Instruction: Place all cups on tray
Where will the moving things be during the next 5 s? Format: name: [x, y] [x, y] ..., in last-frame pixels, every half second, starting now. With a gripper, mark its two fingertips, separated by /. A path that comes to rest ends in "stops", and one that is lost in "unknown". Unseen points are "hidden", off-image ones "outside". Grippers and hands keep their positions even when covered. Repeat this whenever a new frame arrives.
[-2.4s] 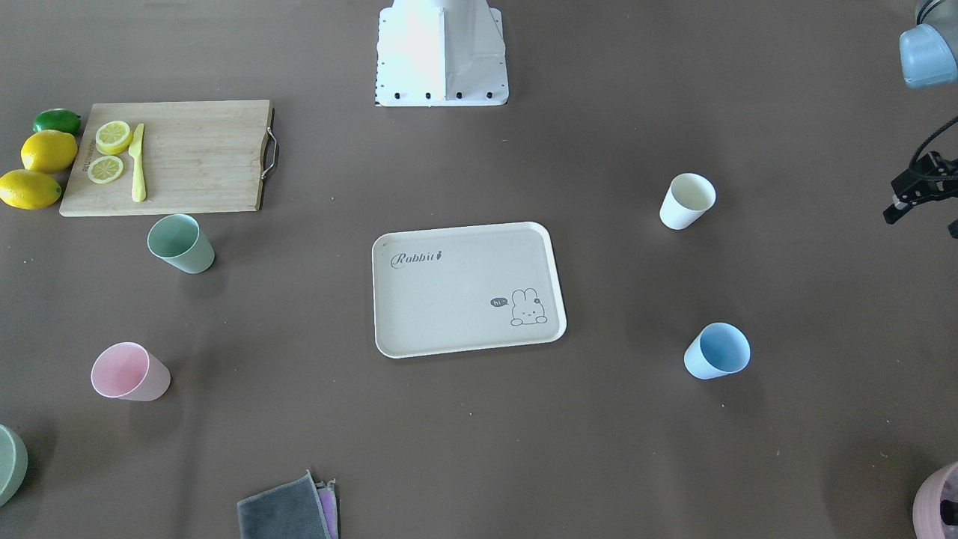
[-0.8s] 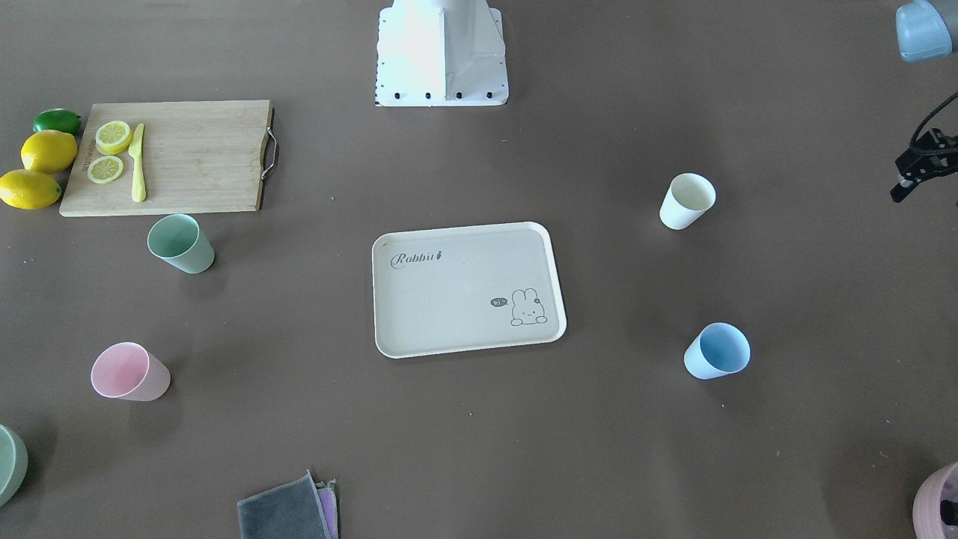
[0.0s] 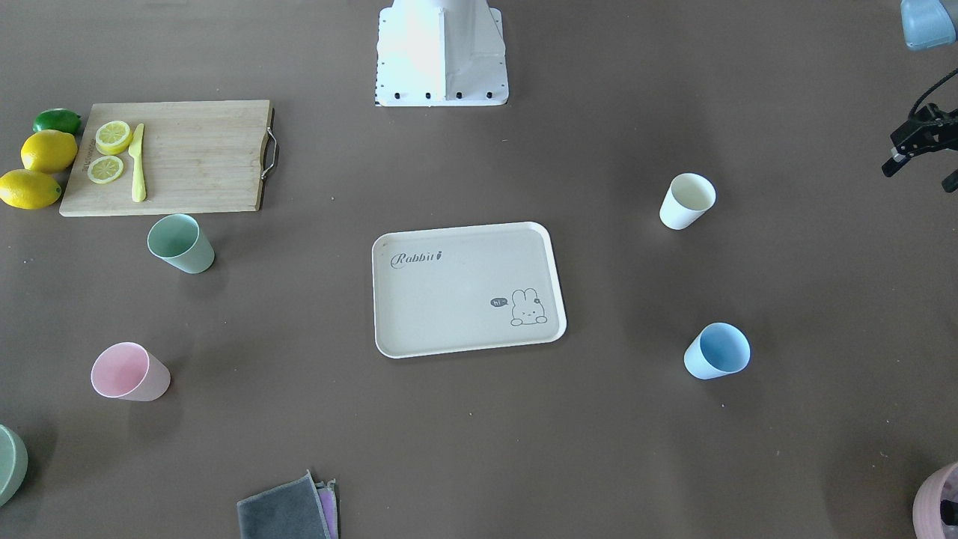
green cup: [181, 244] [181, 244] [181, 244] [181, 244] [190, 243] [199, 241] [315, 247] [399, 253] [406, 259] [413, 264] [413, 264]
cream cup: [687, 201] [687, 201] [687, 201] [687, 201] [687, 201] [687, 201] [687, 201] [687, 201] [687, 201] [682, 202] [618, 214]
robot's left gripper: [935, 191]/[881, 176] [936, 189]/[882, 174] [936, 191]/[882, 176] [936, 191]/[882, 176] [938, 189]/[883, 175] [925, 194]/[873, 183] [829, 195]/[780, 191] [758, 197]/[710, 194] [736, 199]/[694, 197] [706, 200]/[684, 198] [638, 209]/[636, 209]
robot's right gripper: outside [67, 212]/[15, 228] [152, 225]/[116, 233] [160, 232]/[142, 236] [161, 239]/[154, 241] [197, 246]/[195, 246] [323, 247]/[321, 247] [380, 254]/[379, 254] [397, 256]/[373, 258] [299, 263]/[244, 270] [149, 314]/[89, 323]

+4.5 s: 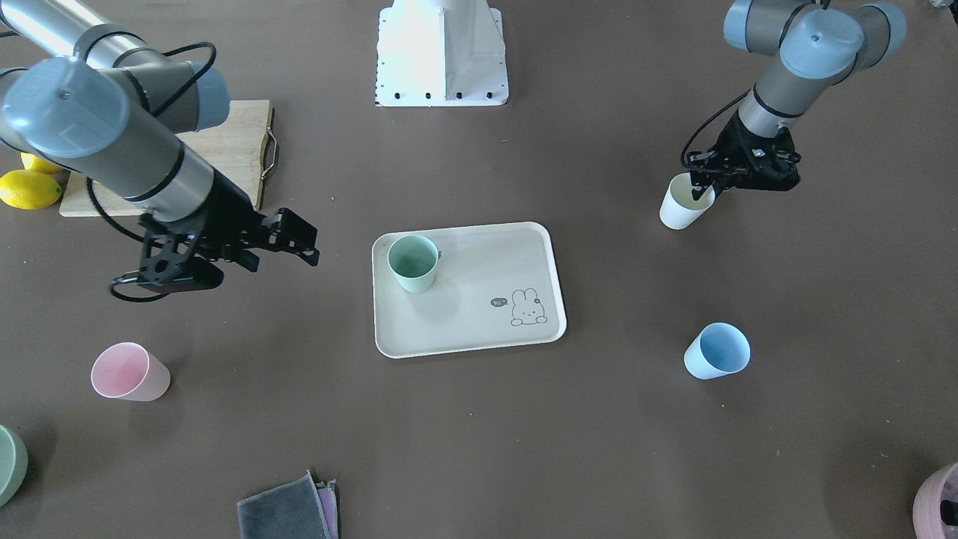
cream cup: [687, 201] [623, 213] [559, 226] [522, 239] [513, 254] [503, 269] stops
pink cup: [130, 371] [130, 371] [130, 371] [141, 372] [162, 374] [184, 376] [296, 345] [406, 314] [409, 317] stops
blue cup: [717, 350] [717, 350] [717, 350] [717, 350] [717, 350] [717, 350] [717, 350] [717, 350] [717, 350] [717, 350] [695, 350]
robot's left gripper: [710, 199]/[685, 198] [645, 208]/[644, 207] [564, 222]/[563, 222] [525, 245]/[524, 245] [535, 255]/[502, 253] [631, 260]/[570, 253] [764, 293]/[697, 283] [791, 322]/[725, 314] [791, 352]/[730, 346] [770, 359]/[729, 354] [715, 354]/[714, 354]
robot's right gripper: [312, 262]/[258, 268] [161, 308]/[101, 318] [94, 346]/[33, 353] [122, 350]/[63, 353] [123, 359]/[95, 360] [158, 372]/[156, 372] [316, 336]/[315, 336] [385, 311]/[383, 311] [391, 309]/[359, 308] [359, 309]/[304, 307] [341, 318]/[286, 316]

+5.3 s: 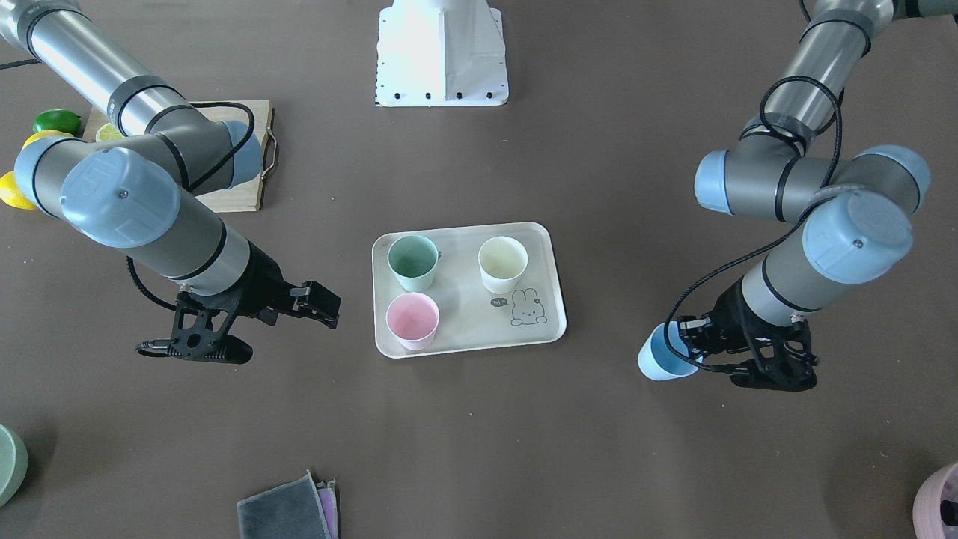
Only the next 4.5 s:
blue cup: [671, 350] [552, 309] [528, 302] stops
robot's left gripper: [667, 351]/[665, 351] [572, 312]/[571, 312] [551, 299]/[532, 298] [636, 306]/[581, 300] [775, 287]/[717, 273] [894, 254]/[834, 237] [941, 211]/[880, 197] [956, 199]/[896, 186] stops
robot's right gripper: [325, 324]/[269, 322] [270, 332]/[213, 333] [232, 336]/[175, 339] [187, 340]/[129, 343] [60, 332]/outside outside outside outside outside outside

